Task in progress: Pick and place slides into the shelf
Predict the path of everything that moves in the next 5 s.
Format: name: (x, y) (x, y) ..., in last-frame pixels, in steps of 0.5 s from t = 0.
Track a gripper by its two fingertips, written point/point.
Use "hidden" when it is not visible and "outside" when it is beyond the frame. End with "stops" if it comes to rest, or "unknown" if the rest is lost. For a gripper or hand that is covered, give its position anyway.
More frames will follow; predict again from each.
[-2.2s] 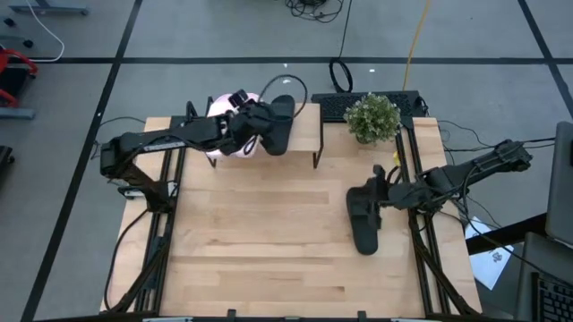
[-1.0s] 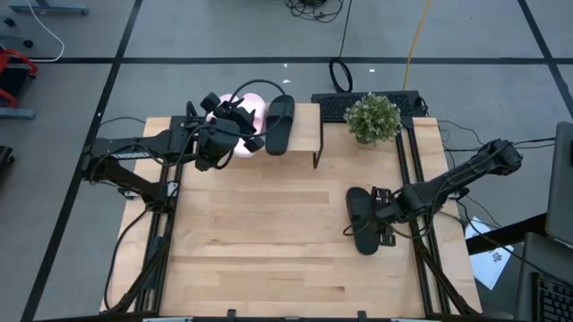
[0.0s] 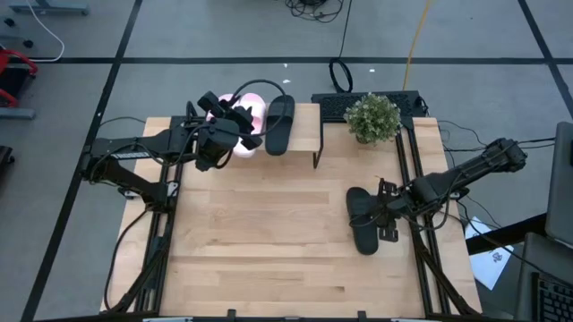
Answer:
black slide sandal: (363, 221) (363, 221) (363, 221) (363, 221) (363, 221) (362, 219) (360, 212) (359, 210) (356, 210) (342, 196) (324, 162)
robot's left gripper: (240, 96)/(251, 106) (240, 96)/(251, 106) (240, 96)/(250, 107) (240, 96)/(250, 107) (240, 96)/(250, 107) (240, 96)/(250, 107) (240, 96)/(250, 107) (240, 96)/(250, 107) (235, 93)/(245, 103) (216, 85)/(227, 94) (189, 70)/(202, 77)
robot's right gripper: (374, 223)/(374, 213) (371, 220)/(371, 210) (366, 218)/(366, 208) (365, 219)/(365, 210) (364, 214)/(364, 205) (363, 212)/(364, 202) (361, 205)/(363, 196) (360, 201)/(360, 198) (359, 199)/(359, 199) (349, 189)/(349, 189) (324, 135)/(324, 135)

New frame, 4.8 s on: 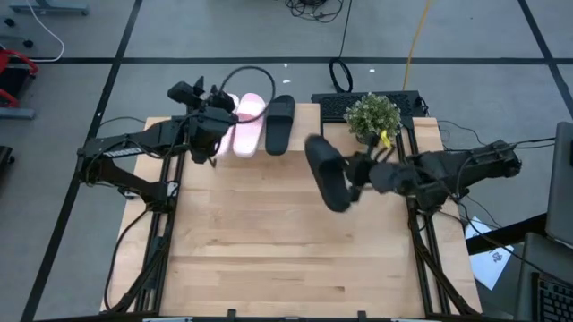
black slide sandal: (328, 173) (319, 146) (310, 120) (307, 116) (306, 118) (307, 120) stops
robot's left gripper: (203, 77)/(215, 85) (178, 64)/(191, 72) (177, 60)/(190, 68) stops
robot's right gripper: (335, 157)/(335, 157) (309, 116)/(309, 116) (312, 103)/(312, 103) (307, 107)/(307, 107) (309, 106)/(309, 106) (310, 109)/(310, 109) (310, 112)/(310, 112) (310, 113)/(310, 113) stops

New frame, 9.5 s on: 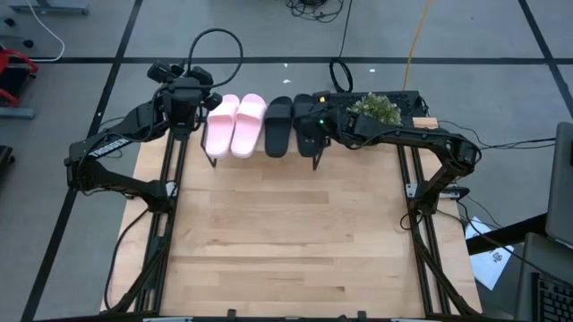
robot's left gripper: (185, 60)/(198, 68) (185, 60)/(198, 68) (185, 60)/(198, 68) (185, 60)/(198, 68) (185, 60)/(197, 69) (183, 81)/(199, 88) (224, 173)/(228, 187) (247, 179)/(252, 190) (211, 154)/(213, 165) (229, 172)/(231, 181) (224, 162)/(228, 171)
robot's right gripper: (310, 114)/(310, 109) (311, 115)/(311, 110) (313, 117)/(313, 112) (309, 124)/(309, 118) (306, 128)/(306, 123) (331, 124)/(335, 118) (343, 168)/(345, 162) (341, 179)/(341, 173) (372, 164)/(372, 158) (357, 170)/(358, 165) (360, 165)/(360, 161)

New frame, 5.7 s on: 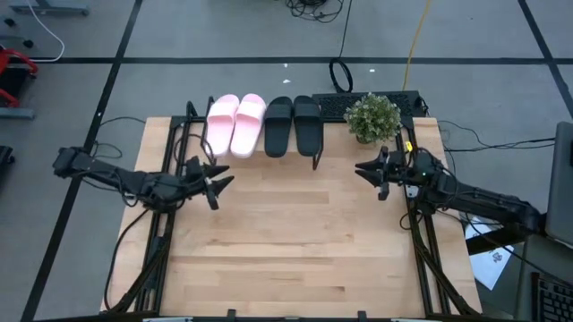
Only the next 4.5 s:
robot's left gripper: (230, 168)/(234, 177) (232, 157)/(236, 166) (224, 158)/(228, 167) (224, 162)/(228, 171) (225, 167)/(229, 175) stops

